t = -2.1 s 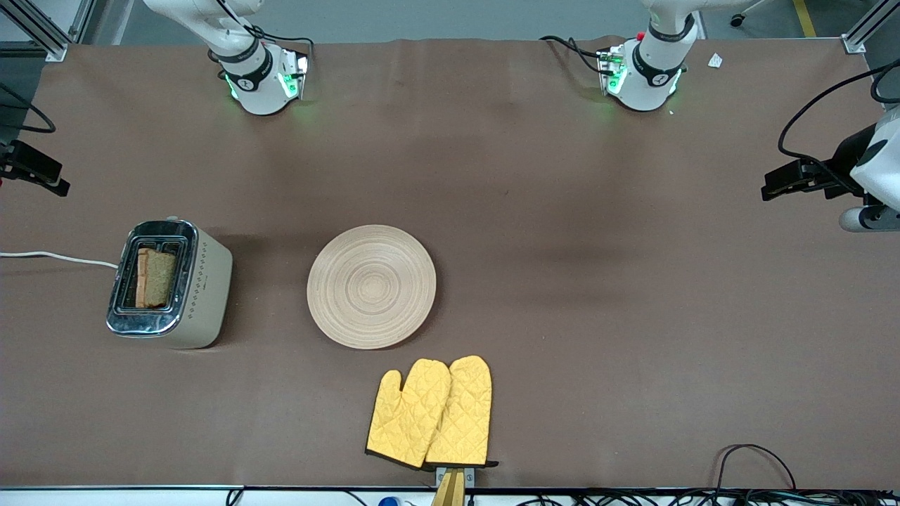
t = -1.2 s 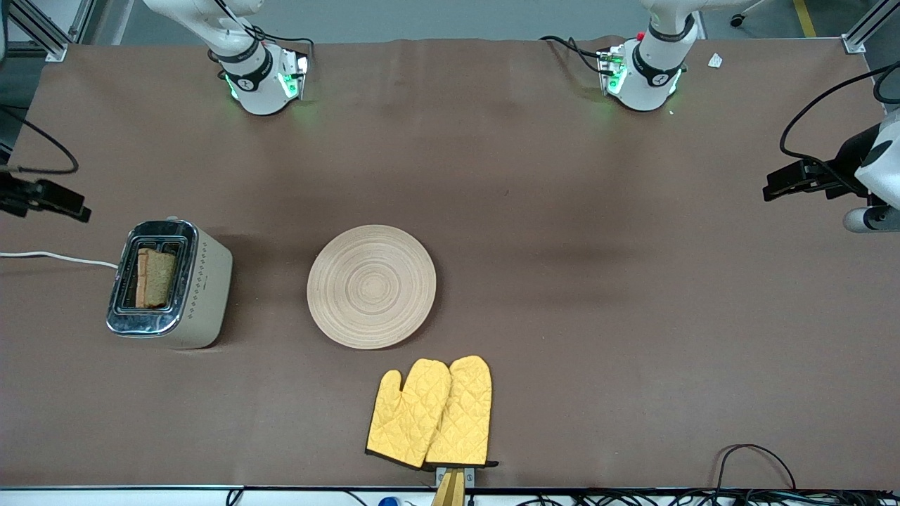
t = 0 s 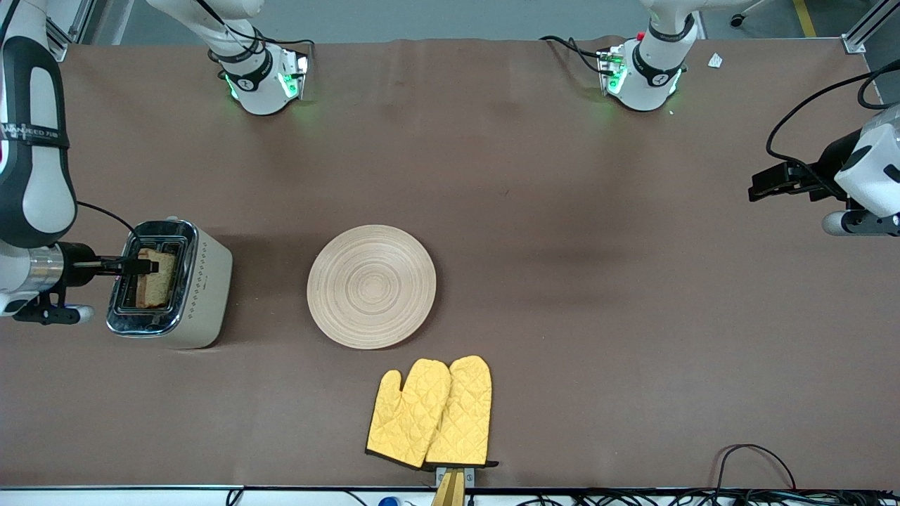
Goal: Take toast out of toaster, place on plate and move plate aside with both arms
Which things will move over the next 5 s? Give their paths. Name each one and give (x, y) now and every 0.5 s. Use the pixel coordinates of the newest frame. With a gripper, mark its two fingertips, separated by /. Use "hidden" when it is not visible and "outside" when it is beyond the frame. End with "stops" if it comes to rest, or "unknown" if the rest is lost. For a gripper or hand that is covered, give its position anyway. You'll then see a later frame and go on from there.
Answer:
slice of toast: (155, 278) (154, 280) (173, 282) (250, 287) (327, 297) (351, 303) (375, 309) (388, 312) (388, 312) (389, 314) (464, 302)
round wooden plate: (371, 287) (371, 287) (371, 287) (371, 287) (371, 287) (371, 287) (371, 287) (371, 287) (371, 287) (373, 288) (450, 275)
robot's left gripper: (752, 196)/(807, 196) (749, 195)/(804, 195) (734, 187)/(785, 190) (662, 216)/(698, 220) (544, 266)/(574, 268) (493, 303)/(512, 301) (437, 290)/(461, 290) (421, 279)/(442, 280) (417, 274)/(430, 274) (419, 276)/(422, 276) (482, 285)/(484, 286)
robot's right gripper: (118, 265)/(154, 266) (141, 265)/(151, 265) (145, 268)/(149, 268) (251, 268)/(255, 268) (338, 285)/(341, 285) (359, 290)/(384, 297) (295, 297)/(340, 310) (155, 313)/(206, 318) (67, 267)/(122, 268) (54, 232)/(109, 232) (11, 224)/(71, 224)

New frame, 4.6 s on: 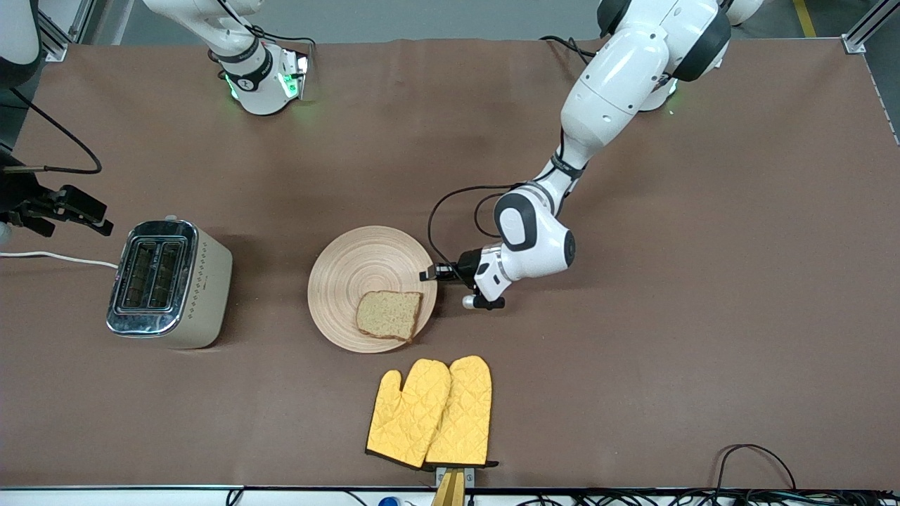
slice of toast: (390, 315) (476, 300) (563, 285) (639, 273) (650, 276) stops
round wooden plate: (373, 288) (463, 272) (554, 257) (633, 244) (643, 248) stops
robot's left gripper: (421, 278)/(424, 278) (493, 283)/(495, 283) (587, 260)/(588, 261) (687, 251)/(688, 253) (693, 254)/(693, 256) (707, 257)/(710, 263) (759, 268)/(776, 279) (781, 277)/(819, 282) (778, 232)/(826, 236) (713, 178)/(769, 182) (742, 182)/(802, 183)
robot's right gripper: (52, 231)/(107, 231) (11, 222)/(70, 222) (16, 217)/(75, 217) outside/(57, 206) stops

